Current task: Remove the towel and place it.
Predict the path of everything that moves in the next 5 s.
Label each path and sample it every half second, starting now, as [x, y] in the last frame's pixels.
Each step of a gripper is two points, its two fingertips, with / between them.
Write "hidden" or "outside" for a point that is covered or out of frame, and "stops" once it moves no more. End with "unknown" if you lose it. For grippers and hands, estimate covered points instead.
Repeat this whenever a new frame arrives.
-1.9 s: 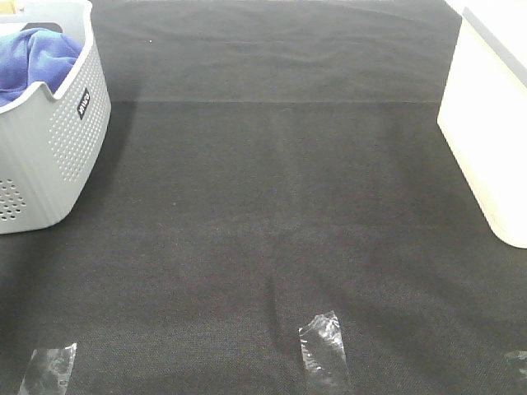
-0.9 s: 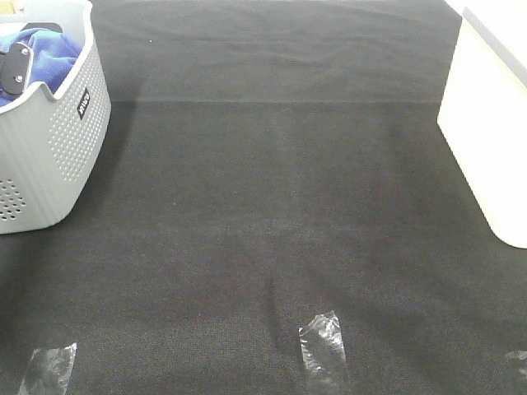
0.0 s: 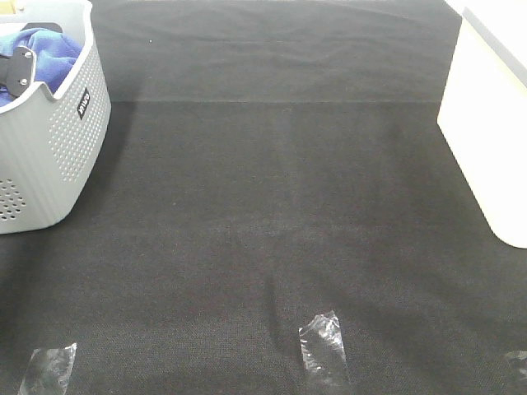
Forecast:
blue towel: [36, 67] [35, 64] [41, 58] [48, 51] [63, 44] [127, 43] [143, 48] [147, 52] [148, 55] [148, 59] [155, 51]
right gripper: outside outside outside outside outside [399, 133]/[446, 91] [318, 82]/[348, 44] [269, 79]/[289, 50] [234, 95]/[246, 75] [200, 110]/[204, 100] [222, 81]/[225, 73]

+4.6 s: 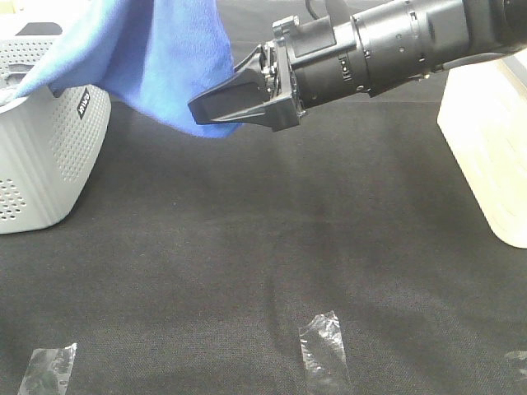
blue towel: [148, 59] [157, 50] [158, 40] [138, 43] [219, 66] [293, 76] [289, 66] [285, 63] [281, 64] [277, 66] [267, 71]
right gripper: [193, 114]/[196, 105] [229, 73]/[232, 65] [260, 38]/[263, 30] outside outside outside outside outside outside outside outside

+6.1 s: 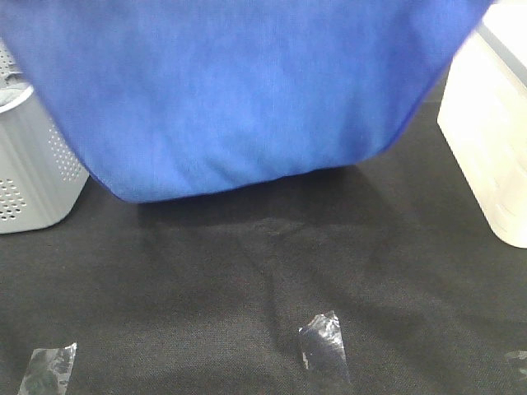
blue towel: [243, 86] [247, 145] [251, 204] [244, 278] [249, 289] [252, 286] stops

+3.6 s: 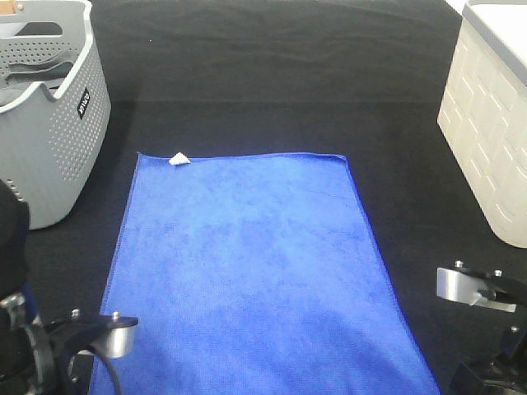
left gripper: outside outside outside outside [86, 262]/[150, 277] [125, 181]/[182, 191] [147, 137]/[198, 140] [133, 143]/[184, 142] [123, 161]/[172, 158] [123, 177]/[170, 176] [123, 178]/[171, 176]
right gripper: outside outside outside outside [450, 213]/[508, 218] [423, 110]/[475, 120] [379, 104]/[427, 112] [350, 142]/[396, 146] [340, 156]/[382, 158] [336, 157]/[377, 159] [333, 164]/[373, 166]

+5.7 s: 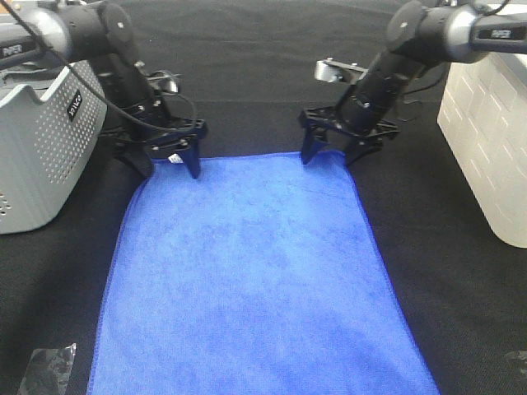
blue towel: [255, 285] [256, 285] [258, 286] [260, 272] [260, 253] [258, 245] [257, 248] [257, 258] [257, 263] stops
left gripper: [148, 176]/[196, 178] [169, 178]/[197, 181] [181, 181]/[189, 183] [186, 133]/[191, 135] [193, 86]/[198, 87] [197, 78]/[202, 78] [198, 93]/[203, 92] [200, 116]/[205, 116] [201, 121]/[206, 121] [197, 119]/[202, 118] [194, 116]/[198, 115]
right gripper: [305, 163]/[347, 165] [309, 169]/[337, 165] [316, 166]/[324, 163] [321, 124]/[326, 122] [325, 75]/[330, 75] [321, 51]/[326, 52] [316, 66]/[321, 68] [316, 91]/[321, 93] [315, 104]/[320, 106] [319, 107]/[324, 109] [322, 110]/[327, 112]

